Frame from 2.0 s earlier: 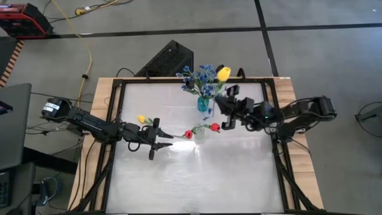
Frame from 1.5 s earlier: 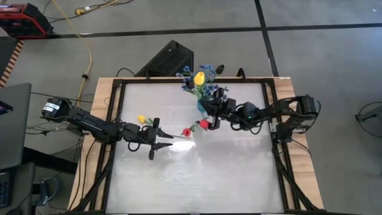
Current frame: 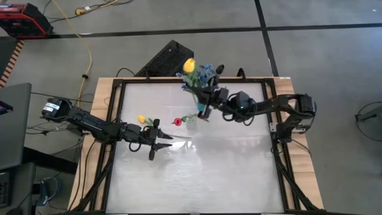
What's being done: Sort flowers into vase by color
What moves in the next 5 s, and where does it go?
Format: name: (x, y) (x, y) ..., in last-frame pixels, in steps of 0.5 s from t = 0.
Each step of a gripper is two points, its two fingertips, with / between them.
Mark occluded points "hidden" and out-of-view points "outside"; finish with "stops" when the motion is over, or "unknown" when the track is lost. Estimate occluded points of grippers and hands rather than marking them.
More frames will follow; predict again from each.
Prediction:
yellow tulip: (192, 81) (187, 84) (186, 87) (182, 91) (181, 93) (181, 93) (181, 104) (181, 108) stops
robot's left gripper: (173, 139)/(172, 145) (173, 140)/(172, 145) (173, 140)/(172, 145) (173, 140)/(172, 145) (173, 140)/(172, 145) (173, 140)/(172, 145) (172, 140)/(172, 145) (172, 140)/(172, 145) (172, 140)/(172, 145) (165, 133)/(166, 138) (163, 130)/(163, 135)
robot's right gripper: (193, 86)/(193, 86) (187, 90)/(187, 90) (186, 93)/(186, 93) (183, 97)/(183, 97) (183, 97)/(183, 97) (182, 99)/(183, 96) (183, 97)/(184, 95) (185, 99)/(186, 96) (206, 91)/(207, 87) (217, 137)/(216, 133) (223, 154)/(222, 150)

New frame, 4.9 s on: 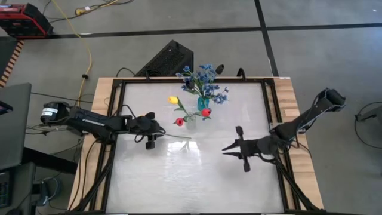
yellow tulip: (158, 127) (158, 127) (155, 130) (168, 147) (179, 158) (184, 159) (186, 159) (187, 159) (183, 164) (182, 178) (175, 160)
robot's left gripper: (164, 130)/(164, 135) (164, 130)/(163, 135) (159, 137)/(159, 137) (179, 157)/(179, 157) (188, 159)/(188, 159) (194, 161)/(194, 161) (194, 161)/(194, 161) (195, 158)/(195, 158) (187, 154)/(187, 154) (180, 145)/(181, 150) (199, 157)/(198, 167)
robot's right gripper: (223, 153)/(222, 150) (221, 151)/(221, 148) (222, 154)/(222, 150) (218, 162)/(218, 159) (212, 169)/(212, 165) (209, 166)/(208, 160) (212, 161)/(211, 155) (216, 161)/(216, 160) (218, 165)/(217, 165) (213, 175)/(212, 174) (202, 167)/(202, 166)

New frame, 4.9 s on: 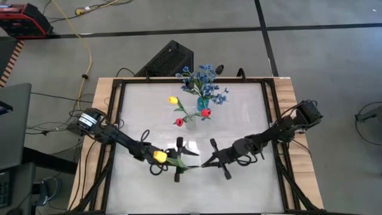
yellow tulip: (175, 162) (175, 155) (175, 152) (175, 151) (176, 148) (172, 147) (175, 139) (180, 129) (185, 119) (183, 106) (182, 95)
robot's left gripper: (199, 155)/(198, 165) (197, 160)/(195, 170) (195, 158)/(195, 167) (192, 160)/(192, 160) (192, 151)/(192, 151) (193, 151)/(193, 151) (193, 151)/(193, 151) (188, 139)/(188, 139) (190, 127)/(190, 127) (192, 122)/(192, 122) (186, 102)/(186, 102)
robot's right gripper: (202, 167)/(202, 167) (201, 163)/(201, 163) (200, 161)/(200, 160) (200, 160)/(200, 160) (198, 154)/(198, 153) (199, 150)/(199, 149) (199, 154)/(199, 151) (201, 154)/(200, 143) (210, 147)/(210, 138) stops

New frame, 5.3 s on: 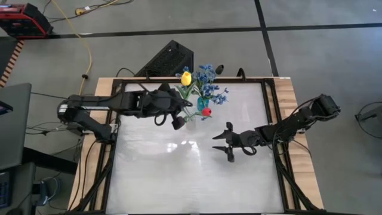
yellow tulip: (181, 108) (181, 108) (181, 108) (181, 108) hidden hidden hidden (190, 112) stops
yellow tulip: (185, 91) (187, 93) (188, 97) (189, 100) (190, 102) stops
red tulip: (201, 114) (201, 114) (201, 114) (201, 115) (202, 116) (203, 117) (195, 122) (187, 127) (193, 125) stops
clear glass vase: (191, 122) (191, 122) (191, 122) (192, 122) (194, 122) (196, 122) (198, 122) stops
robot's left gripper: (187, 103)/(187, 103) (189, 105)/(189, 105) (189, 108)/(189, 108) (190, 110)/(190, 110) (194, 114)/(194, 114) (195, 111)/(196, 113) (195, 111)/(197, 115) (194, 101)/(195, 105) (196, 101)/(197, 105) stops
robot's right gripper: (212, 147)/(212, 139) (212, 147)/(212, 139) (212, 147)/(212, 139) (212, 147)/(212, 139) (212, 147)/(212, 139) (212, 147)/(212, 139) (212, 147)/(212, 139) (212, 147)/(212, 138) (211, 146)/(212, 138) (207, 135)/(209, 127) (204, 127)/(206, 120)

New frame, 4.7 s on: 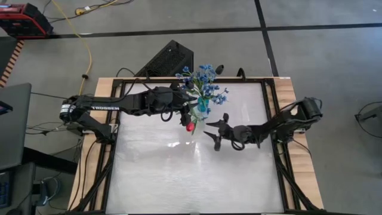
red tulip: (193, 125) (194, 124) (194, 124) (195, 124) (196, 123) (201, 122) stops
robot's right gripper: (204, 132)/(206, 124) (203, 127)/(206, 120) (205, 124)/(208, 118) (210, 115)/(210, 115) (206, 119)/(206, 119) (199, 123)/(199, 123) (203, 121)/(203, 121) (206, 121)/(207, 120) (205, 123)/(205, 123) stops

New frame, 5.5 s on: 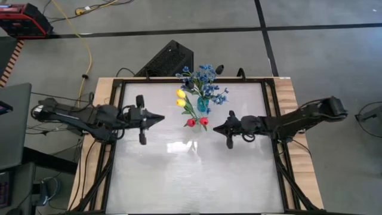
robot's left gripper: (166, 116)/(166, 116) (158, 126)/(158, 126) (152, 123)/(152, 123) (149, 122)/(149, 122) (150, 122)/(150, 122) (152, 127)/(152, 127) stops
robot's right gripper: (212, 130)/(212, 129) (226, 132)/(226, 131) (238, 127)/(238, 127) (240, 131)/(240, 131) (238, 127)/(238, 126) stops

